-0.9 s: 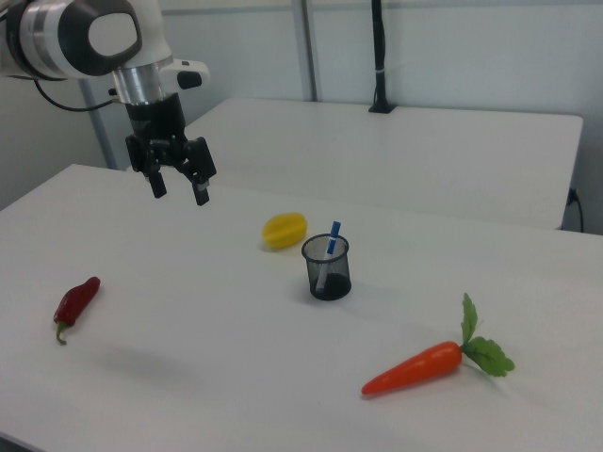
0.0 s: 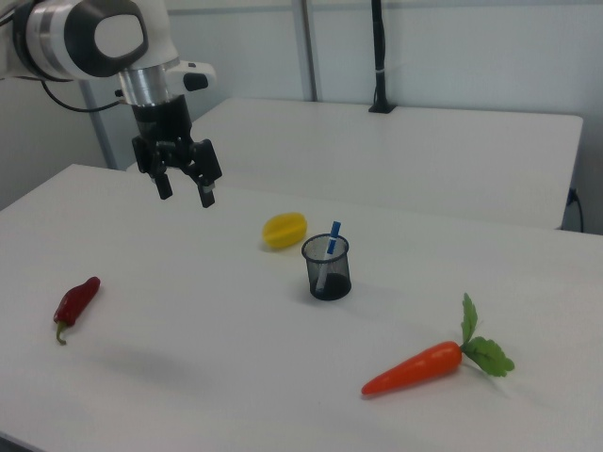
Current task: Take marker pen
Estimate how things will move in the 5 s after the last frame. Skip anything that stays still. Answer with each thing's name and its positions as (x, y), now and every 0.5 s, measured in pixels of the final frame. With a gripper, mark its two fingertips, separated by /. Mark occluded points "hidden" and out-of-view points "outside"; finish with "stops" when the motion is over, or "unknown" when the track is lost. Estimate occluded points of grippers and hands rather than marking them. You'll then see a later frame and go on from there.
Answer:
blue and white marker pen: (328, 256) (328, 256) (328, 256) (328, 256) (328, 256) (328, 254) (329, 233) (330, 212) (285, 226) (233, 253) (204, 278)
gripper: (208, 204)/(170, 198) (261, 192)/(224, 184) (321, 203)/(285, 193) (343, 218)/(309, 208) (345, 229)/(321, 222) (345, 230)/(333, 227) (346, 227)/(339, 225) (347, 187)/(340, 186) (312, 176)/(305, 174) (240, 225)/(233, 224) (200, 258)/(193, 257)

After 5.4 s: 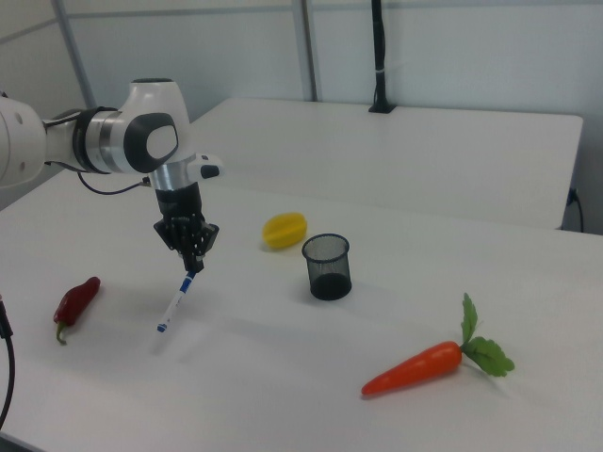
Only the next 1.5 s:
blue and white marker pen: (178, 299) (181, 307) (183, 316) (182, 318)
gripper: (200, 271)/(193, 269) (209, 266)/(184, 262) (206, 240)/(169, 235) (183, 207)/(144, 202)

